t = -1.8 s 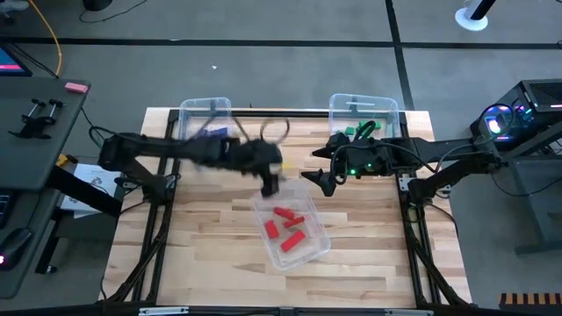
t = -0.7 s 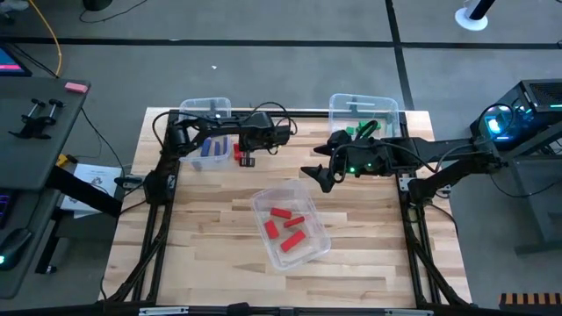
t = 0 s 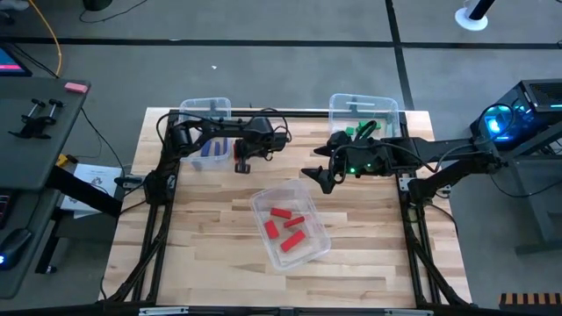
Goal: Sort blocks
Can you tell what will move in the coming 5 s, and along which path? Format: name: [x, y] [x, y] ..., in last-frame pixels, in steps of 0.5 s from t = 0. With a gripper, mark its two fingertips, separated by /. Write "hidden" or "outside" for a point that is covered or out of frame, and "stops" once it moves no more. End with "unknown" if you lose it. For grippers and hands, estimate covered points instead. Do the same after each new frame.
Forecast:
red block: [238, 152] [241, 162] [245, 174] [246, 177] [246, 177] hidden hidden [238, 179] [238, 177] [238, 173] [239, 171]
robot's left gripper: [234, 153]/[234, 153] [238, 166]/[238, 166] [244, 165]/[244, 165] [255, 156]/[255, 157] [246, 174]/[244, 176] [249, 177]/[242, 185] [250, 178]/[241, 184] [252, 170]/[244, 177] [244, 154]/[249, 163] [238, 160]/[243, 169] [241, 170]/[242, 174]

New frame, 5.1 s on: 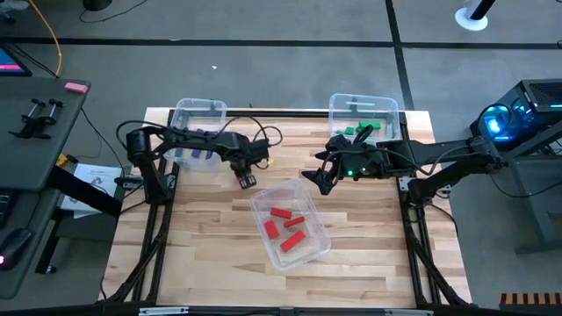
red block: [239, 170] [281, 162] [286, 182] [290, 202] [294, 219] stops
robot's left gripper: [242, 170]/[243, 171] [283, 157]/[283, 157] [288, 204]/[289, 208] [281, 163]/[283, 176] [260, 160]/[264, 171] stops
robot's right gripper: [303, 173]/[315, 157] [304, 171]/[317, 153] [310, 164]/[322, 146] [324, 169]/[339, 154] [343, 167]/[363, 168] [349, 161]/[352, 161] [347, 158]/[348, 158] [341, 164]/[341, 164] [339, 162]/[339, 162] [347, 169]/[347, 169] [350, 159]/[350, 159]

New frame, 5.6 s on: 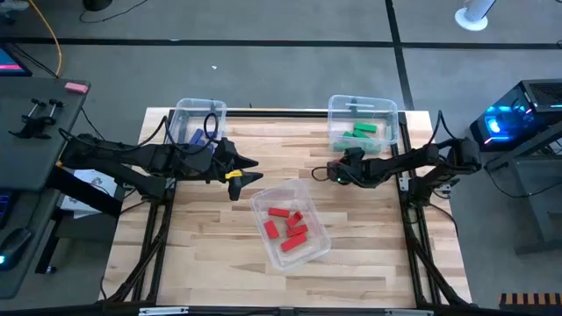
red block: [337, 168] [342, 203] [347, 214] [349, 216] [349, 216] hidden hidden hidden [369, 171] [367, 171] [364, 170]
robot's left gripper: [259, 164]/[263, 174] [259, 164]/[263, 175] [259, 163]/[263, 174] [259, 163]/[263, 174] [259, 163]/[263, 174] [258, 163]/[262, 174] [245, 134]/[250, 148] [245, 142]/[250, 154] [243, 151]/[247, 162] stops
robot's right gripper: [344, 162]/[344, 162] [339, 202]/[339, 202] [347, 209]/[347, 209] [357, 215]/[357, 213] [359, 216]/[350, 203] [356, 212]/[350, 204] [360, 187]/[360, 187] [356, 181]/[358, 180] [366, 180]/[373, 180] [377, 168]/[377, 168] [377, 168]/[377, 168]

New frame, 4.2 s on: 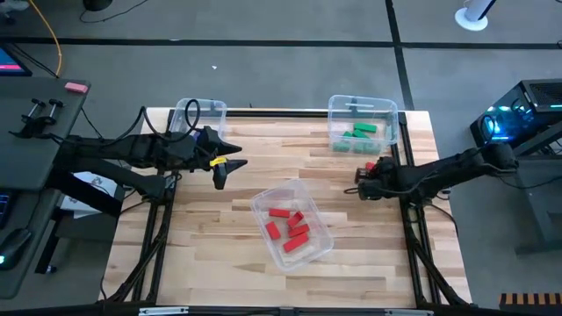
red block: [369, 171] [365, 171] hidden hidden hidden [342, 214] [341, 215] [341, 216] [339, 207] [325, 187] [292, 205]
robot's right gripper: [372, 174]/[373, 175] [378, 168]/[378, 168] [371, 168]/[371, 168] [340, 197]/[340, 197] [342, 210]/[342, 210] [343, 216]/[343, 214] [351, 225]/[341, 211] [349, 218]/[340, 207] [360, 203]/[357, 197] [322, 184]/[324, 177] [289, 214]/[288, 203]

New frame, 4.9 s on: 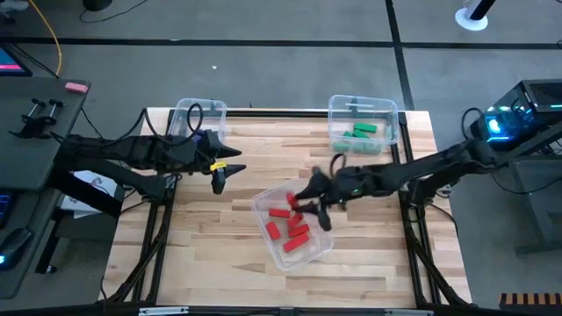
clear bin for red blocks: [292, 225] [292, 225] [292, 225] [289, 227] [283, 230] [279, 232] stops
red block: [295, 219] [295, 219] [295, 219] [293, 222] [291, 226] [289, 229] stops
red block: [292, 202] [289, 217] [285, 233] [280, 240] [275, 243] [272, 244] stops
red block: [299, 231] [299, 231] [300, 231] [297, 234] [293, 239] [290, 241] stops
red block: [296, 242] [296, 242] [296, 242] [293, 245] [287, 249] [283, 252] stops
robot's left gripper: [242, 153]/[246, 165] [241, 157]/[244, 170] [241, 157]/[241, 161] [247, 168]/[247, 168] [257, 172]/[257, 172] [256, 171]/[256, 171] [239, 176]/[239, 176] [230, 177]/[230, 177] [221, 176]/[221, 176] [216, 176]/[216, 176] [220, 179]/[220, 179]
robot's right gripper: [293, 206]/[293, 199] [286, 206]/[286, 188] [320, 165]/[321, 164] [328, 214]/[328, 214] [319, 232]/[319, 232] [311, 253]/[311, 253] [333, 197]/[333, 197] [336, 191]/[336, 191] stops

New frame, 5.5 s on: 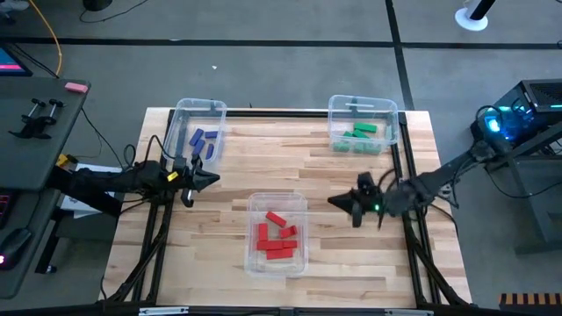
robot's right gripper: [328, 200]/[328, 200] [344, 172]/[344, 172] [351, 182]/[351, 182] stops

